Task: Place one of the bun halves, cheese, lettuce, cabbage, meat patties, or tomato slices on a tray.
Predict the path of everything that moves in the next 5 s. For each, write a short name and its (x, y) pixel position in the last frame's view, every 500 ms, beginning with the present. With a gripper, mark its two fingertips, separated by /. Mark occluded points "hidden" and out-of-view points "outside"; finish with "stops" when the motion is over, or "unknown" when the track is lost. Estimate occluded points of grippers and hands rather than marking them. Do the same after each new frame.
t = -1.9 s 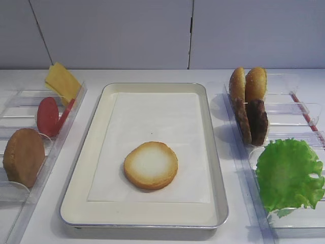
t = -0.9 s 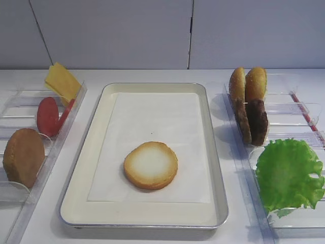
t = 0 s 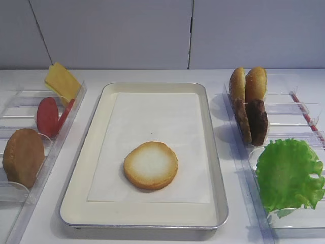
green lettuce leaf: (287, 174) (287, 174) (287, 174) (287, 174) (287, 174) (282, 176) (278, 175) (266, 163) (243, 140) (220, 116) (182, 119)
robot's right gripper: outside outside outside (298, 159)/outside (278, 160)/(308, 171) (283, 164)/(298, 170) (288, 163)/(290, 164) (303, 133)/(305, 134) outside (295, 59)/(297, 61) (186, 111)/(188, 112)

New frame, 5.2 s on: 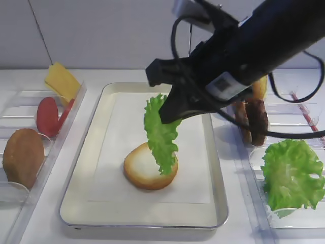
green lettuce leaf: (162, 132) (115, 149) (122, 160) (132, 161) (141, 162) (145, 164) (146, 166) (148, 166) stops
robot's right gripper: (172, 122)/(175, 122) (129, 126)/(131, 126) (148, 139)/(150, 138) (169, 137)/(171, 136) (170, 144)/(172, 144) (166, 143)/(169, 143) (167, 150)/(175, 148) (170, 150)/(191, 143) (181, 122)/(204, 112) (231, 72)/(257, 58) outside

